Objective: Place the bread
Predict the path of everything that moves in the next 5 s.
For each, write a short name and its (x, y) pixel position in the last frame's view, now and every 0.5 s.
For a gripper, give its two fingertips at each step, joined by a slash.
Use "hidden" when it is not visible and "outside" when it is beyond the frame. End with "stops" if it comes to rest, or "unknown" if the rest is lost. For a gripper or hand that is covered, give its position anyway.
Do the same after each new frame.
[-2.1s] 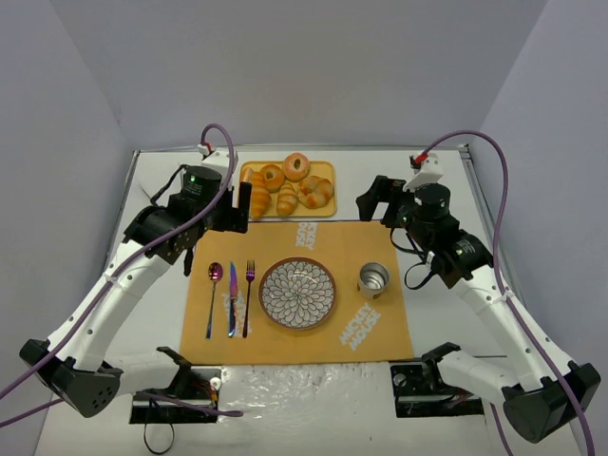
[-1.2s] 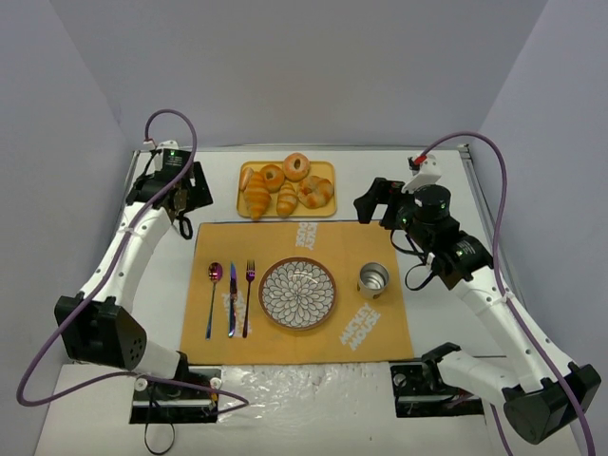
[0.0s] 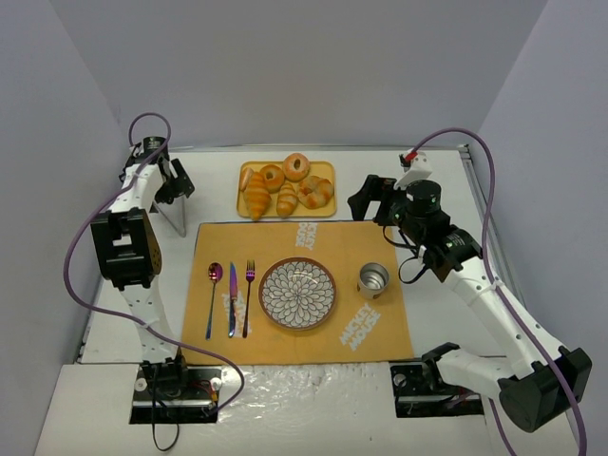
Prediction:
metal tongs: (169, 201) (169, 201) (169, 201) (169, 201) (171, 201) (170, 189) (182, 175) (219, 177) (238, 184) (246, 190) hidden
left gripper: (155, 171)/(177, 160) (153, 176)/(174, 165) (155, 180)/(176, 169) (157, 183)/(177, 173) (160, 181)/(173, 175) (161, 171)/(174, 167) (175, 162)/(188, 161) (212, 165)/(225, 168) (232, 171)/(245, 175) (244, 178)/(258, 181) (250, 184)/(265, 186)

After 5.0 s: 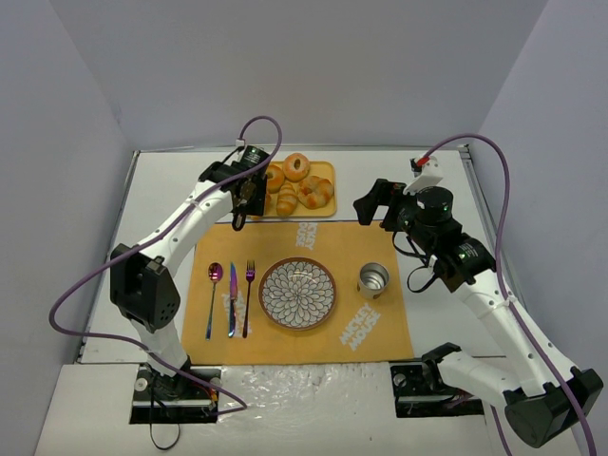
metal tongs: hidden hidden hidden hidden (262, 202) (263, 202) hidden (277, 240) (291, 276) (295, 290) (295, 291)
large striped croissant: (257, 196) hidden hidden hidden hidden hidden hidden (298, 226) (315, 260) (318, 277) (317, 278)
left gripper: (250, 183)/(264, 186) (254, 187)/(270, 191) (257, 189)/(274, 194) (258, 190)/(274, 195) (260, 192)/(275, 197) (263, 190)/(276, 196) (265, 184)/(279, 190) (280, 224)/(293, 232) (295, 261)/(305, 272) (299, 277)/(310, 288) (300, 279)/(311, 290)

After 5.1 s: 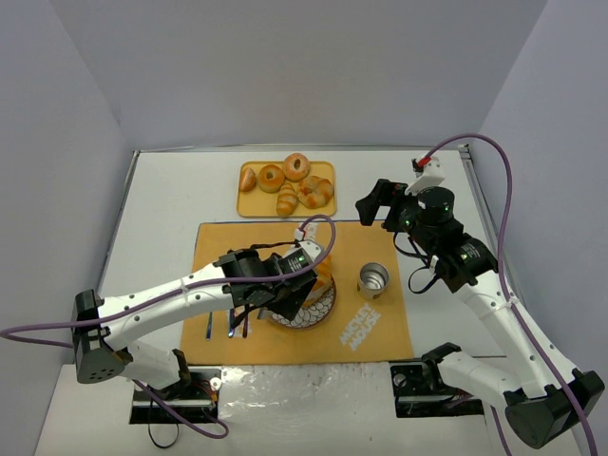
metal tongs: (295, 292) (288, 279) hidden hidden hidden hidden hidden (272, 255) (269, 273) (270, 291) (272, 296)
small striped croissant: (287, 199) (287, 199) hidden hidden hidden hidden hidden hidden hidden (290, 270) (288, 279)
left gripper: (300, 279)/(311, 290) (291, 263)/(309, 276) (287, 224)/(305, 233) (286, 187)/(304, 193) (285, 188)/(302, 193) (286, 194)/(300, 199) (282, 214)/(295, 220) (278, 234)/(291, 241) (270, 259)/(284, 268) (269, 277)/(281, 287) (269, 284)/(281, 294)

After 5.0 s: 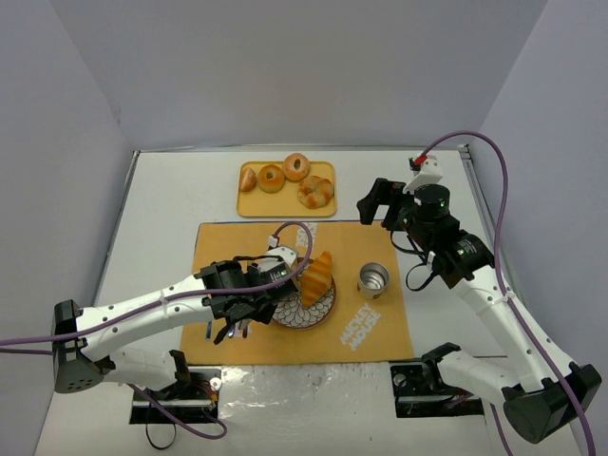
metal tongs: (272, 296) (272, 296) (269, 287) (244, 242) (195, 188) (172, 180) (168, 191) (170, 203) stops
left gripper: (269, 284)/(281, 294) (268, 282)/(288, 298) (265, 273)/(284, 288) (238, 226)/(256, 233) (189, 170)/(204, 167) (166, 161)/(180, 157) (160, 170)/(176, 165) (160, 184)/(181, 177) (155, 174)/(179, 164) (185, 160)/(207, 154) (237, 179)/(257, 178)

